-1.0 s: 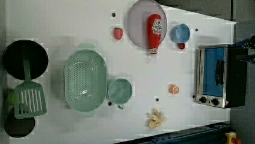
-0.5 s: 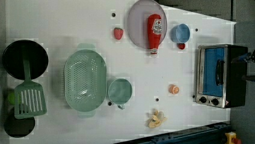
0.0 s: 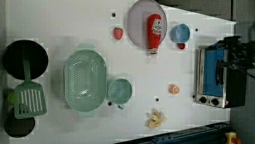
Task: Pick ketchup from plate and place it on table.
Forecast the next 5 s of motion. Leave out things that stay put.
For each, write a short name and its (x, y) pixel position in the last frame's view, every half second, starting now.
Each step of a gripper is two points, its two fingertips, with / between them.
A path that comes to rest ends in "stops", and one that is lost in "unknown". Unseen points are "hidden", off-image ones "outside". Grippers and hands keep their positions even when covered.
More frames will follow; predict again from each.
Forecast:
red ketchup bottle: (154, 33) (154, 33) (154, 33) (154, 32) (154, 29) (156, 28) (168, 30) (199, 37) (206, 52) (188, 66) (167, 78)
black robot gripper: (206, 49)/(219, 64) (175, 48)/(189, 56) (163, 43)/(176, 47) (152, 38)/(165, 42) (147, 34)/(159, 37) (147, 31)/(159, 34) (158, 34)/(170, 36) (188, 41)/(200, 43) (193, 55)/(206, 57) (177, 67)/(189, 72) (165, 76)/(174, 85)

